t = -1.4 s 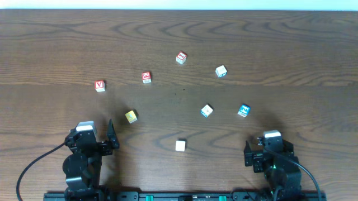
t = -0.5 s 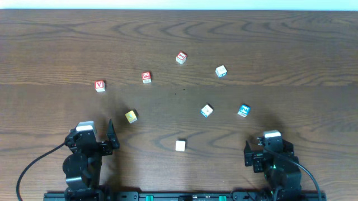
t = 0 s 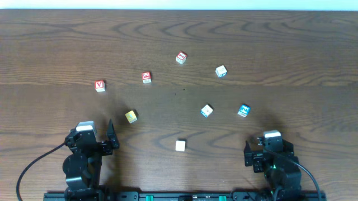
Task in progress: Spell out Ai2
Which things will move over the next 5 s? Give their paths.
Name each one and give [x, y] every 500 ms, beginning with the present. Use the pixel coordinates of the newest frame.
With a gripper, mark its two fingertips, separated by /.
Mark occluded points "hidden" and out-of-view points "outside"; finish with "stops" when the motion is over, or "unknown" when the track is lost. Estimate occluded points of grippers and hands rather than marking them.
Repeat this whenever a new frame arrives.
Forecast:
robot's right gripper: [247, 142]/[276, 137] [247, 142]/[276, 137] [247, 140]/[276, 136] [238, 124]/[261, 123] [229, 105]/[248, 99] [191, 41]/[214, 35] [168, 19]/[191, 7] [173, 53]/[190, 40] [174, 61]/[188, 48] [176, 64]/[187, 53] [178, 63]/[186, 55]

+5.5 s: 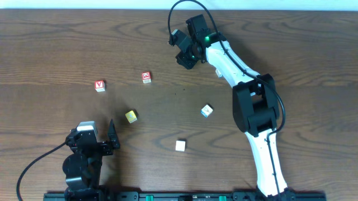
robot's right gripper: [178, 62]/[185, 55] [180, 59]/[182, 57] [180, 60]/[182, 57] [184, 56]/[187, 53] [186, 76]/[190, 75] [184, 85]/[188, 85] [186, 83]/[191, 83] [182, 86]/[187, 86] [183, 88]/[187, 89] [180, 89]/[189, 90] [175, 88]/[192, 87]

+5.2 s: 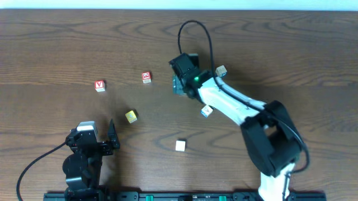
blue number 2 block: hidden [244, 111] [244, 111] [244, 111] [244, 111] [244, 111] hidden hidden hidden hidden [196, 79]
robot's right gripper: [177, 85]/[197, 84] [226, 82]/[239, 86] [233, 97]/[244, 105] [230, 106]/[240, 118] [240, 104]/[250, 116] [239, 104]/[250, 113] [238, 107]/[249, 116] [242, 110]/[247, 113] [235, 105]/[241, 105] [221, 87]/[227, 84] [197, 83]/[202, 79]

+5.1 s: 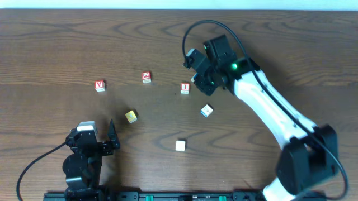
blue number 2 block: [196, 79] [197, 83] [198, 86] [198, 88] stops
robot's right gripper: [196, 82]/[201, 78] [200, 85]/[203, 80] [200, 88]/[202, 83] [199, 90]/[201, 86] [197, 91]/[199, 86] [195, 92]/[198, 86] [195, 95]/[198, 86] [194, 96]/[199, 83] [204, 79]/[204, 79] [205, 93]/[205, 93] [204, 94]/[204, 94]

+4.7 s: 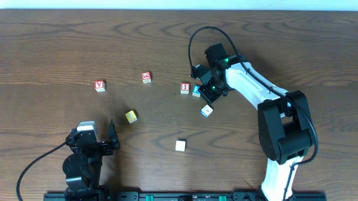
robot's right gripper: [205, 97]/[205, 97] [203, 92]/[203, 92] [204, 93]/[204, 93] [202, 92]/[202, 92] [200, 92]/[200, 92] [199, 90]/[199, 90] [207, 87]/[220, 80] [230, 96]/[261, 81] [236, 136]/[264, 123] stops

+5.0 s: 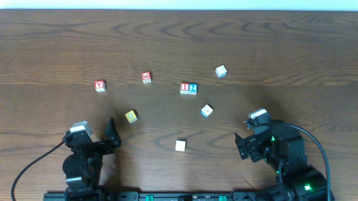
robot's left gripper: [86, 124]/[112, 120] [81, 118]/[107, 113] [73, 93]/[99, 84] [68, 59]/[95, 50] [69, 62]/[95, 53] [87, 83]/[111, 75] [86, 87]/[110, 82] [87, 88]/[112, 84] [91, 86]/[108, 83] [89, 85]/[107, 81] [92, 87]/[107, 84]

